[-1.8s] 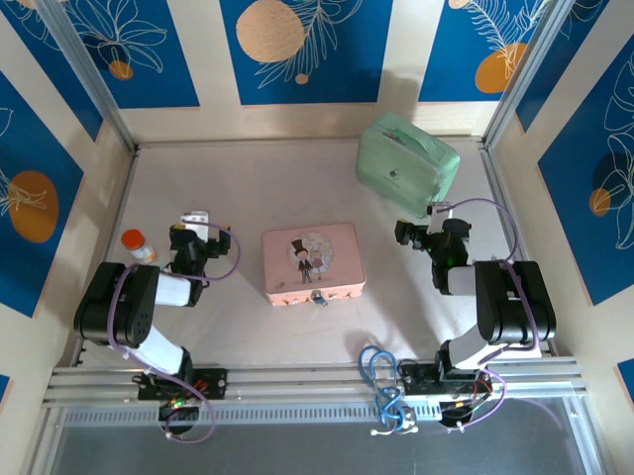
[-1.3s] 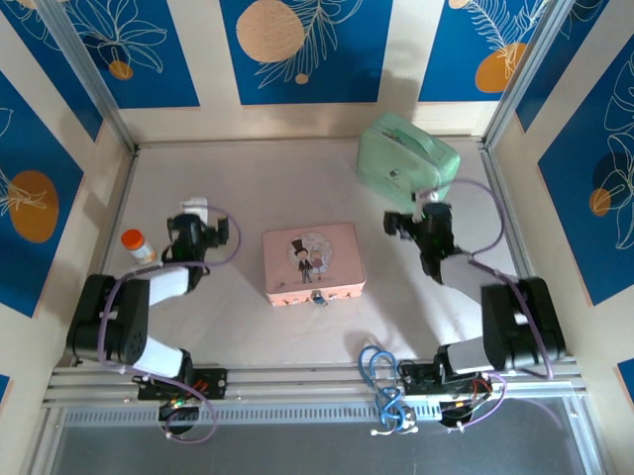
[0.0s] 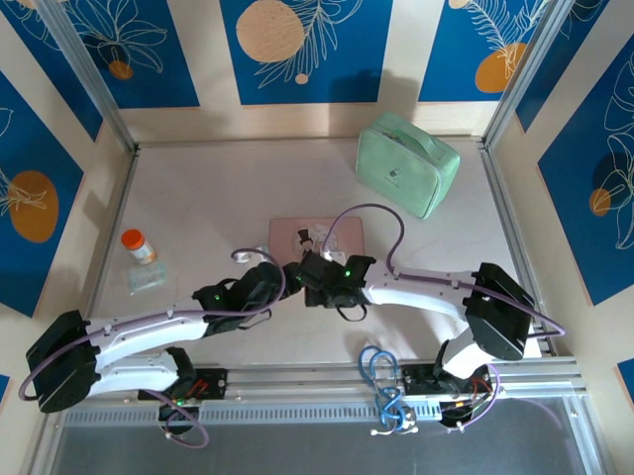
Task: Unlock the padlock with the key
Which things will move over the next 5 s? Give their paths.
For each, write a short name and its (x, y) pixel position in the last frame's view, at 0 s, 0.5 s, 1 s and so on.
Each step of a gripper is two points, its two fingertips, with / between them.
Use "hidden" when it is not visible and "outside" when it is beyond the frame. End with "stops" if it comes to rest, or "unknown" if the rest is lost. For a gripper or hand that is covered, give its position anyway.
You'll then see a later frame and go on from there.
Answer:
pink tin box: (316, 254) (314, 249) (313, 245) stops
robot's left gripper: (273, 281)/(299, 270) (269, 272)/(291, 261) (249, 296)/(265, 287) (248, 305)/(261, 297) (250, 306)/(261, 299) (253, 302)/(265, 294) (271, 300)/(281, 295) (288, 304)/(296, 303) (305, 299)/(312, 300) (308, 295)/(312, 295) (309, 293)/(310, 293)
robot's right gripper: (316, 293)/(340, 292) (315, 280)/(337, 278) (308, 284)/(328, 283) (311, 283)/(329, 282) (310, 280)/(320, 279) (311, 278)/(319, 278) (309, 284)/(317, 284) stops

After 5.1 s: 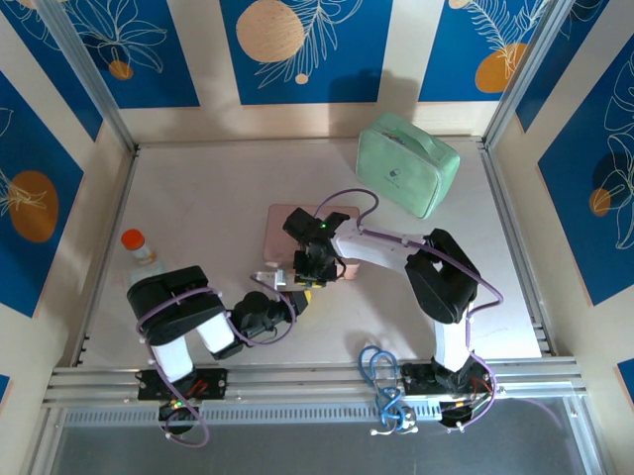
robot's right gripper: (304, 282)/(313, 283) (301, 282)/(326, 287) (307, 286)/(329, 291) (299, 274)/(317, 280) (311, 273)/(327, 279) (311, 276)/(325, 281) (312, 272)/(324, 278) (314, 272)/(326, 279) stops

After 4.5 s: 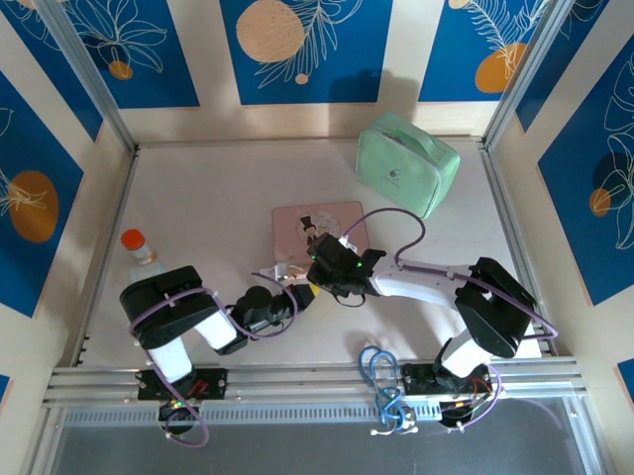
pink tin box: (321, 240) (321, 240) (321, 240) (321, 240) (321, 240) (323, 239) (324, 240) (323, 242) (318, 247) (306, 251) (300, 249)
robot's left gripper: (317, 289)/(318, 289) (318, 290)/(318, 290) (310, 292)/(317, 288) (315, 288)/(318, 287) (318, 287)/(321, 286) (320, 285)/(321, 285) (321, 286)/(322, 286) (329, 287)/(329, 287) (326, 297)/(326, 298) (297, 282)/(333, 302) (276, 280)/(306, 281)
robot's right gripper: (316, 274)/(326, 279) (317, 275)/(324, 279) (317, 276)/(324, 279) (318, 277)/(324, 280) (320, 277)/(326, 281) (321, 276)/(327, 280) (322, 277)/(327, 281) (328, 278)/(333, 282) (325, 291)/(326, 292) (320, 292)/(321, 293) (316, 287)/(317, 288)

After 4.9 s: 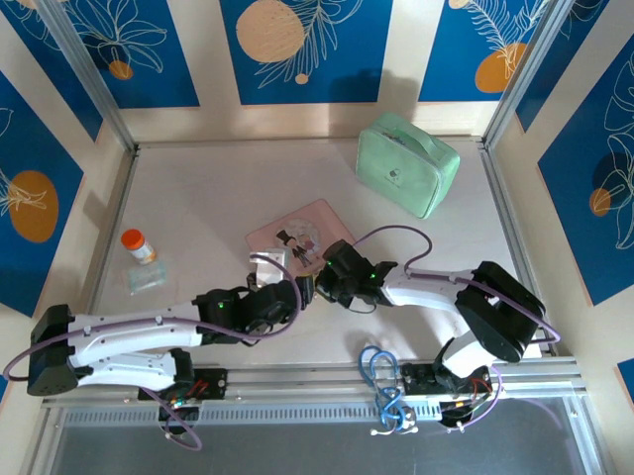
robot's left gripper: (274, 274)/(306, 277) (278, 289)/(306, 288) (277, 291)/(304, 287) (277, 289)/(303, 284) (287, 286)/(314, 277) (296, 296)/(323, 285) (286, 288)/(310, 274) (280, 288)/(303, 275) (278, 285)/(300, 272) (273, 283)/(294, 270) (273, 282)/(293, 269)
robot's right gripper: (317, 288)/(318, 289) (314, 285)/(322, 290) (315, 280)/(332, 285) (324, 292)/(336, 292) (340, 285)/(353, 286) (334, 285)/(345, 286) (320, 282)/(331, 282) (317, 277)/(328, 277) (316, 276)/(325, 275) (316, 277)/(322, 277) (318, 278)/(319, 278)

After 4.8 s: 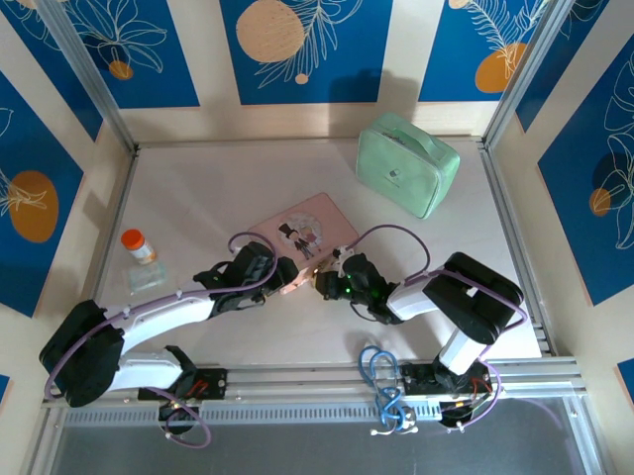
small silver key: (312, 283) (308, 285) (303, 288) (302, 290) (302, 292) (301, 293) (301, 292) stops
robot's left gripper: (273, 283)/(293, 270) (268, 284)/(288, 271) (274, 293)/(295, 280) (287, 291)/(308, 274) (277, 282)/(298, 266) (272, 279)/(293, 263) (272, 276)/(293, 262) (243, 265)/(266, 254) (248, 267)/(266, 256) (251, 264)/(268, 254) (252, 262)/(268, 253)
robot's right gripper: (317, 278)/(321, 278) (312, 283)/(313, 283) (310, 284)/(311, 284) (308, 288)/(309, 288) (307, 287)/(309, 288) (309, 286)/(310, 287) (309, 285)/(310, 285) stops

